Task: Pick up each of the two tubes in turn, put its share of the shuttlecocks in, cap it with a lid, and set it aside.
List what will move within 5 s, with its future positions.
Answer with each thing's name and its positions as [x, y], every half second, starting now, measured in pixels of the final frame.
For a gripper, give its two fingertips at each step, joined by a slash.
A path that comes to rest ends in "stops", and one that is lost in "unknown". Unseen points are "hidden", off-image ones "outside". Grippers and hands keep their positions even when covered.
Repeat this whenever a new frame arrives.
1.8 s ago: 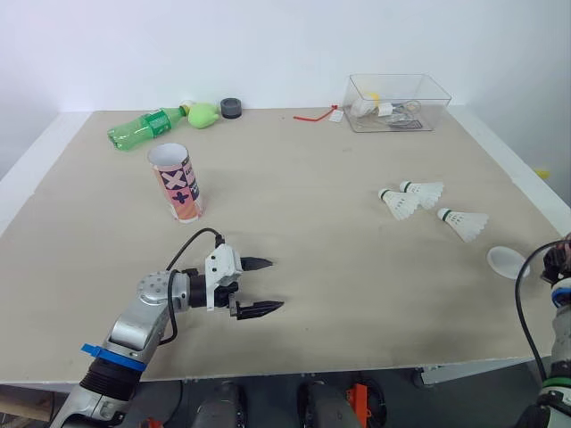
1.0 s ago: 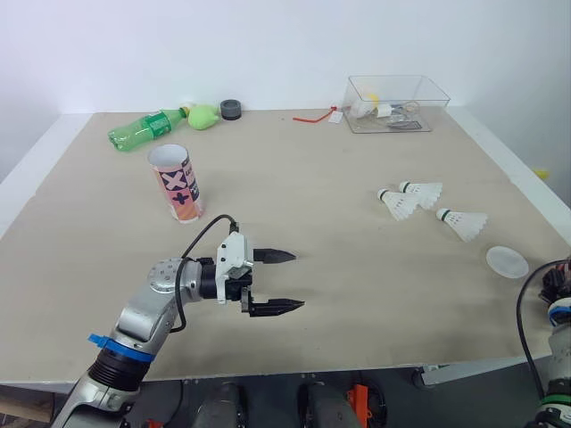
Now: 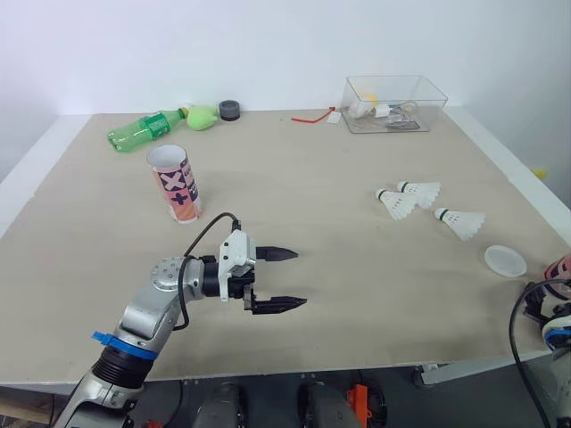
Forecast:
pink patterned shuttlecock tube: [177, 183] [177, 183] [177, 183] [177, 183] [177, 183] [177, 181] [177, 179] [180, 176] [232, 211] [279, 241] [288, 245]
left gripper: [299, 255]/[308, 300] [295, 256]/[304, 300] [247, 244]/[266, 273] [198, 232]/[229, 246] [150, 220]/[191, 219] [157, 212]/[197, 213] [164, 203]/[203, 207] [170, 198]/[206, 203] [223, 224]/[239, 244] [268, 251]/[264, 278] [277, 257]/[266, 283]
right gripper: [564, 276]/[529, 284] [469, 255]/[425, 256] [413, 241]/[382, 255] [356, 228]/[339, 255] [300, 214]/[296, 254] [302, 214]/[298, 253] [305, 213]/[300, 253] [305, 214]/[300, 253] [319, 212]/[312, 252] [352, 204]/[334, 236] [380, 199]/[352, 221]

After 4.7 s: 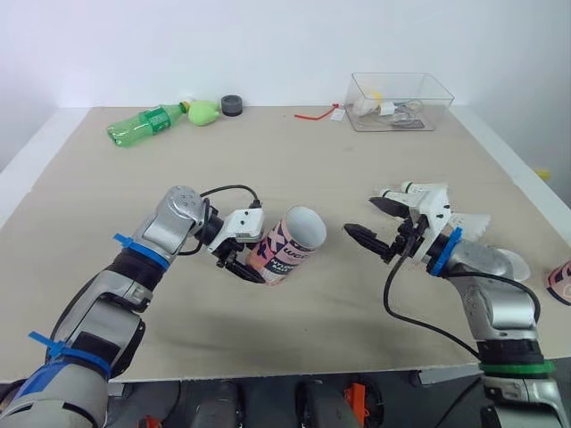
white shuttlecock: [398, 203] [398, 203] [398, 203] [391, 201] [375, 195] [359, 189] [327, 201] [316, 215] [312, 223] hidden hidden
right gripper: [368, 199]/[344, 226] [387, 199]/[358, 218] [406, 198]/[372, 211] [411, 198]/[377, 206] [396, 196]/[368, 206] [381, 195]/[360, 207] [347, 205]/[331, 221] [326, 209]/[323, 233] [332, 192]/[335, 228] [429, 159]/[400, 193] [485, 215]/[445, 219]

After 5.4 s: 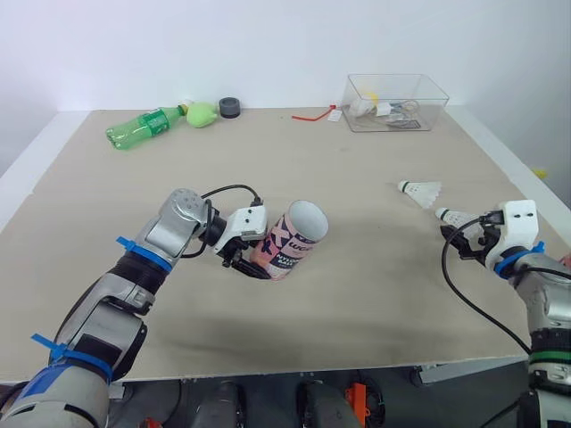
white shuttlecock: [463, 223] [462, 218] [467, 182] [367, 189] [320, 202] [308, 218] hidden hidden hidden hidden hidden
white shuttlecock: [422, 193] [422, 193] [422, 193] hidden hidden hidden [418, 191] [418, 191] [415, 188] [398, 160] [382, 132]
round white plastic lid: hidden hidden [507, 262] [507, 262] [507, 262] hidden [502, 259] hidden hidden hidden [497, 254]
right gripper: [480, 220]/[442, 226] [466, 220]/[452, 224] [467, 185]/[455, 188] [386, 191]/[367, 204] [340, 196]/[327, 219] [331, 187]/[338, 225] [450, 170]/[415, 184] [438, 191]/[400, 198] [417, 189]/[393, 193] [406, 166]/[387, 170] [396, 143]/[381, 147]

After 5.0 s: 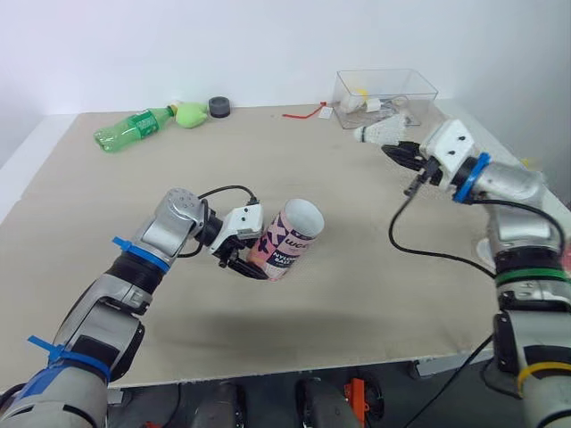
pink patterned shuttlecock tube: [286, 239] [285, 236] [284, 235] [285, 235] [290, 236] [291, 236] [292, 236] [295, 236] [303, 236] [306, 235] [307, 241]
white shuttlecock: [382, 132] [338, 174] [308, 204] [300, 218] [303, 221] [304, 222] [303, 223] [304, 223] [309, 221] [308, 223] [309, 228]
left gripper: [277, 251]/[269, 278] [275, 249]/[267, 275] [275, 247]/[267, 274] [276, 248]/[268, 274] [281, 249]/[273, 276] [283, 250]/[274, 276] [283, 250]/[275, 276] [286, 250]/[281, 277] [297, 249]/[301, 276] [302, 247]/[311, 273] [302, 253]/[310, 280]
right gripper: [396, 143]/[381, 147] [355, 181]/[346, 191] [320, 208]/[322, 221] [316, 118]/[320, 177] [304, 183]/[308, 201] [306, 192]/[310, 198] [312, 175]/[315, 181] [326, 159]/[326, 167] [353, 166]/[345, 184] [355, 208]/[341, 235] [461, 214]/[433, 234]

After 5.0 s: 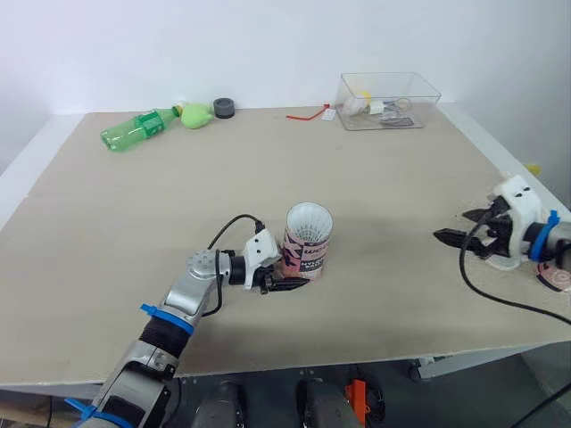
pink patterned shuttlecock tube: [307, 241] [312, 243] [312, 243] [310, 243] [309, 242] [309, 236] [308, 230] [308, 226] stops
white shuttlecock: [309, 228] [314, 230] [314, 230] [312, 229] [311, 228] [310, 222] [309, 216] [309, 211] hidden hidden hidden
round white plastic lid: [497, 254] [497, 254] [497, 254] [494, 252] [478, 242] [418, 219] [359, 196] [311, 182] [309, 201] [312, 197] [315, 198]
left gripper: [302, 253]/[310, 280] [308, 257]/[316, 284] [308, 257]/[316, 283] [307, 256]/[315, 283] [306, 255]/[314, 281] [305, 249]/[314, 275] [304, 243]/[314, 268] stops
right gripper: [461, 214]/[433, 234] [483, 235]/[455, 252] [497, 248]/[468, 262] [492, 251]/[466, 263] [471, 249]/[463, 256] [419, 228]/[415, 235] [367, 207]/[368, 214] [325, 195]/[328, 202] [322, 212]/[326, 218] [327, 207]/[331, 213] [329, 209]/[334, 216]

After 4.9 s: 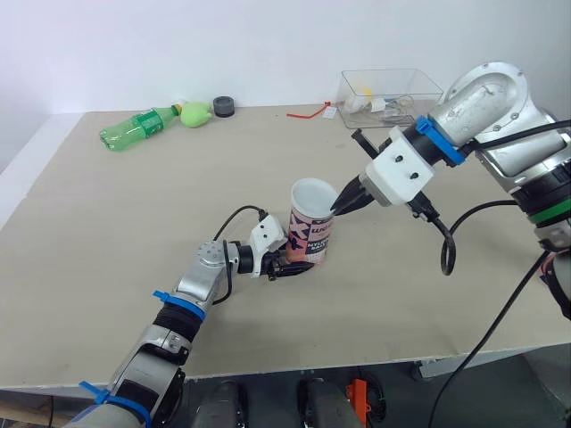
round white plastic lid: [315, 198] [314, 200] [313, 201] [311, 201] [312, 201] [314, 202] [306, 202] stops
right gripper: [330, 210]/[334, 215] [325, 206]/[338, 220] [320, 189]/[332, 205] [314, 164]/[315, 171] [309, 188]/[310, 193] [308, 202]/[310, 209] [299, 202]/[302, 208] [292, 203]/[295, 208] stops

